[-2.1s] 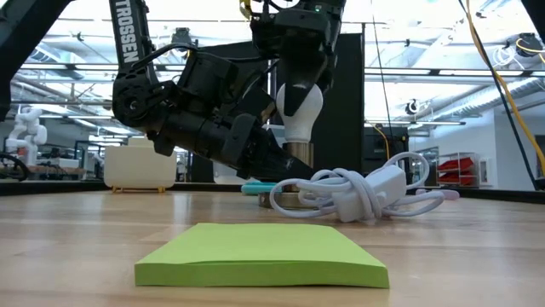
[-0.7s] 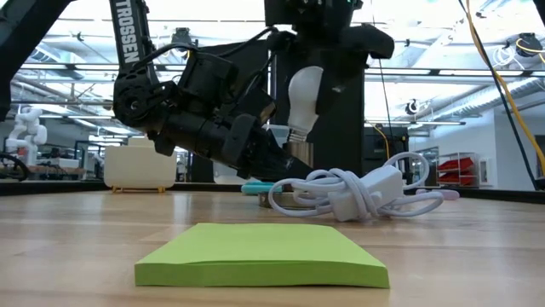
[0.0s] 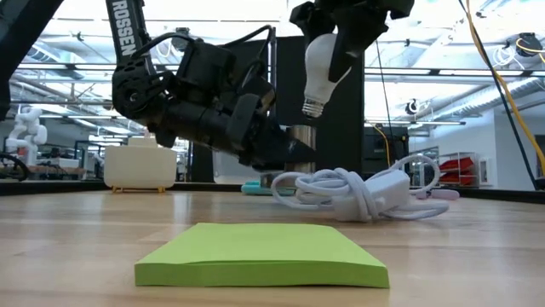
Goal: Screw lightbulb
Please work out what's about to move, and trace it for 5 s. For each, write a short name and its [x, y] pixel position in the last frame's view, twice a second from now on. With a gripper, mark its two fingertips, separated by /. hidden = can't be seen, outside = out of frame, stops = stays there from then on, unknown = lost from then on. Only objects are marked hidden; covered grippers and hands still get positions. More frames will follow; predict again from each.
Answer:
white light bulb: [326, 73] [342, 78] [336, 92] [352, 112] [369, 131] [386, 154] [402, 177] [404, 182] stops
brass lamp socket base: [296, 159] [295, 177] stops
robot's left gripper: [317, 161]/[318, 154] [314, 152]/[317, 138] [264, 93]/[265, 78] [195, 79]/[194, 63] [191, 80]/[189, 66] [191, 82]/[190, 69] stops
robot's right gripper: [327, 79]/[307, 76] [347, 83]/[325, 82] [333, 95]/[325, 89] [313, 144]/[320, 131] [335, 140]/[359, 129] [362, 150]/[391, 150] [370, 169]/[397, 178] [374, 183]/[402, 192] [374, 190]/[405, 200] [359, 184]/[393, 194] [353, 174]/[386, 181]

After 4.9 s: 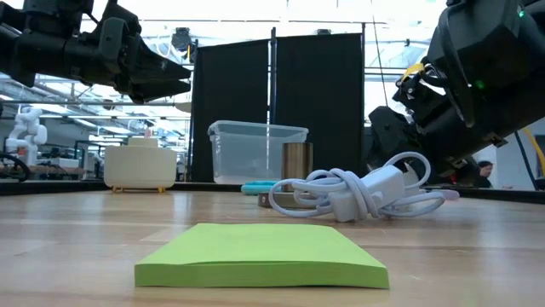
robot's left gripper: [191, 86]/[189, 72] [191, 86]/[189, 72] [191, 82]/[191, 70] [179, 50]/[179, 50] [147, 49]/[147, 49] [140, 53]/[140, 53] [146, 65]/[146, 65] [149, 82]/[149, 82] stops
robot's right gripper: [354, 176]/[387, 184] [346, 122]/[376, 129] outside/[352, 6] outside [412, 3]/[412, 3] [432, 48]/[432, 48] [428, 65]/[428, 65] [425, 74]/[425, 74] stops

